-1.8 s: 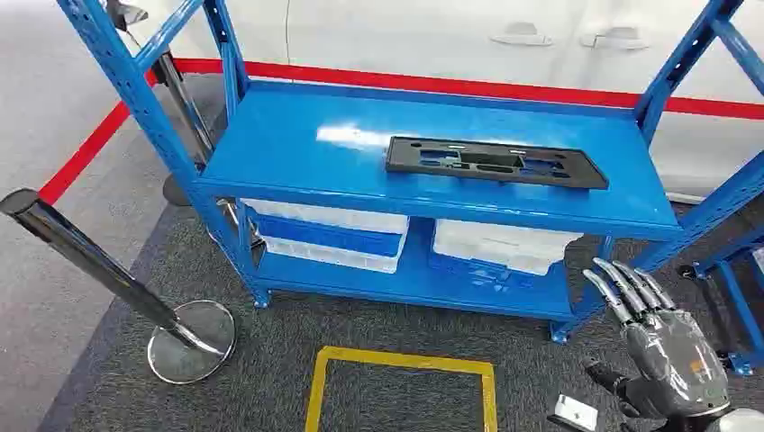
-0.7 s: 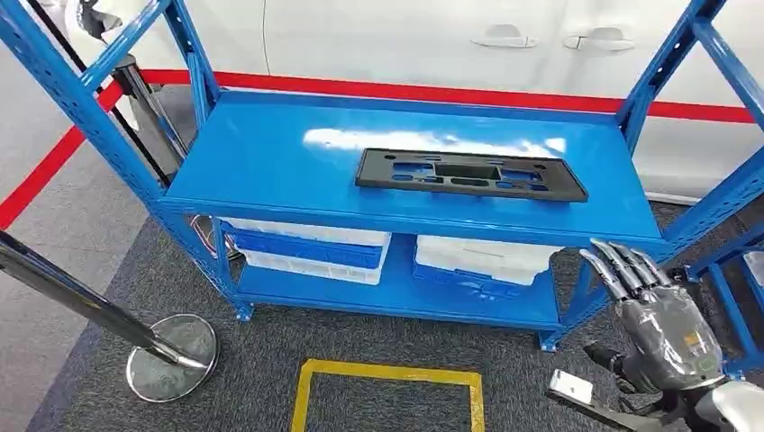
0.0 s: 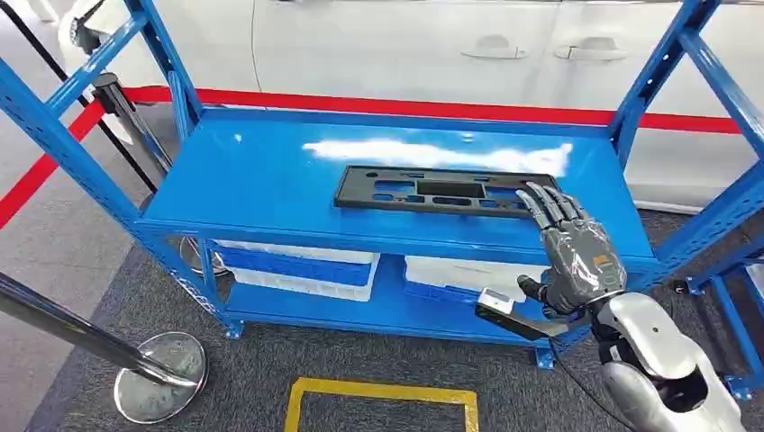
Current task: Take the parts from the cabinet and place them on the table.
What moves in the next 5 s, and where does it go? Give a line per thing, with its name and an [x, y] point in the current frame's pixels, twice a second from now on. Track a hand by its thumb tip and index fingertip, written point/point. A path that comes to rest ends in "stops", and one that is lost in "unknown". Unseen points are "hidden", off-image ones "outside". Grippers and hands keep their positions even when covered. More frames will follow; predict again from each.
black license plate holder: [451, 192] [458, 204] [472, 215] [479, 224] [495, 231] [506, 242] [515, 256] [529, 270] [562, 300] [567, 304] [544, 277]
right robot hand: [521, 280]/[518, 191] [504, 289]/[501, 204] [497, 297]/[493, 217] [497, 303]/[493, 224] [492, 305]/[487, 225] [490, 303]/[486, 225] [496, 304]/[494, 240] [506, 308]/[503, 265] [527, 325]/[526, 279] [533, 329]/[531, 281] [525, 318]/[523, 264]

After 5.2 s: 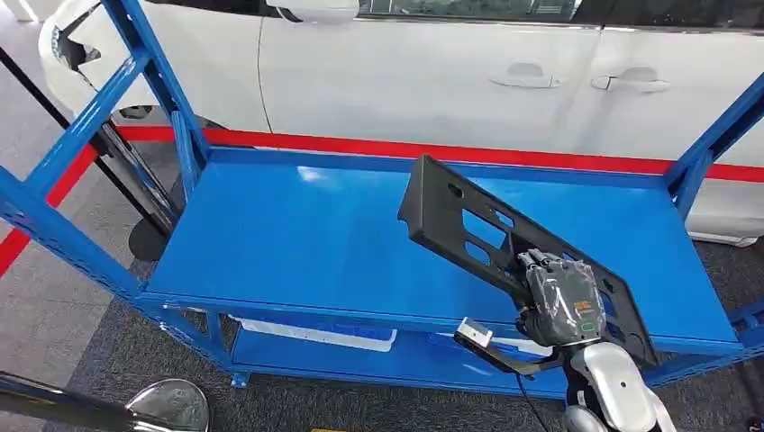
black license plate holder: [532, 263] [524, 260] [516, 262] [507, 266] [499, 271] [496, 276] [495, 277] [490, 278] [480, 268] [469, 263] [466, 261]
right robot hand: [522, 313]/[521, 255] [516, 313]/[512, 257] [510, 317]/[502, 266] [504, 323]/[493, 277] [498, 329]/[485, 286] [494, 331]/[480, 287] [493, 331]/[479, 287] [488, 332]/[474, 288] [479, 322]/[465, 278] [469, 316]/[455, 272] [467, 313]/[452, 269]

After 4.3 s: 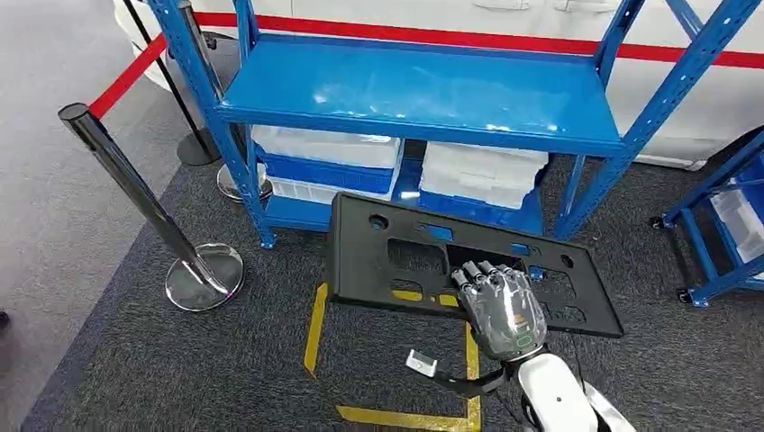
black license plate holder: [470, 264] [467, 262] [464, 260] [461, 258] [457, 256] [453, 255] [450, 255] [452, 260] [454, 265] stops
right robot hand: [470, 317]/[456, 273] [468, 314]/[453, 271] [466, 311]/[450, 268] [463, 308]/[446, 265] [460, 307]/[443, 264] [456, 305]/[439, 263] [454, 305]/[436, 263] [455, 310]/[438, 268] [457, 314]/[439, 272] stops

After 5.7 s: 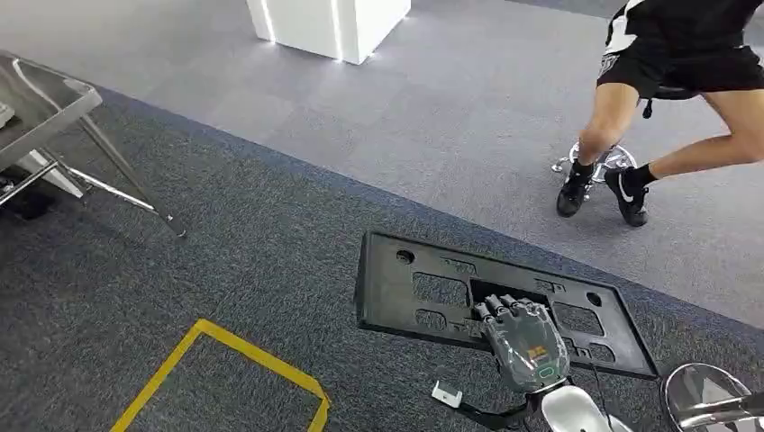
black license plate holder: [501, 304] [530, 319] [552, 333] [557, 332] [625, 280] [663, 229] [671, 218] [666, 223] [661, 229] [654, 229] [651, 223]
right robot hand: [492, 348]/[480, 307] [517, 359]/[506, 317] [537, 370]/[525, 327] [543, 370]/[530, 326] [606, 322]/[594, 277] [647, 277]/[635, 228] [652, 274]/[643, 226] [647, 277]/[639, 229] [642, 279]/[635, 232] [635, 278]/[628, 232] [622, 270]/[617, 224]

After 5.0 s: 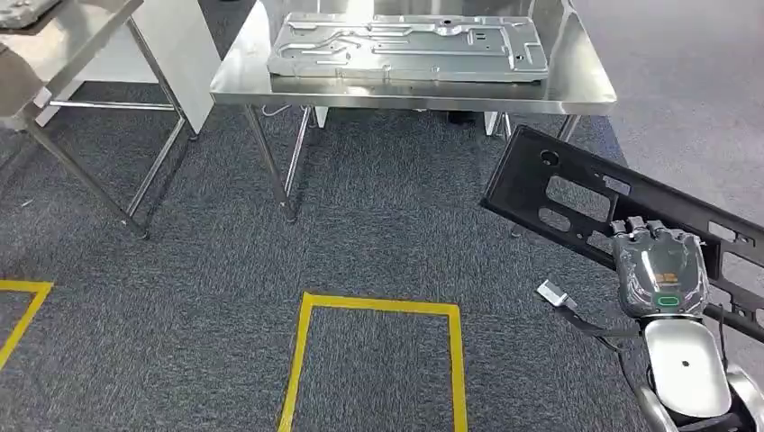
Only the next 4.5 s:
black license plate holder: [651, 223] [639, 218] [632, 198] [625, 183] [619, 192] [612, 201] [599, 205] [561, 193] [515, 183] [483, 188]
right robot hand: [622, 270]/[617, 224] [609, 258]/[602, 214] [597, 245]/[584, 202] [586, 235]/[569, 194] [579, 239]/[564, 198] [572, 244]/[560, 201] [558, 244]/[547, 201] [513, 227]/[501, 187] [476, 221]/[462, 182] [448, 228]/[435, 191]

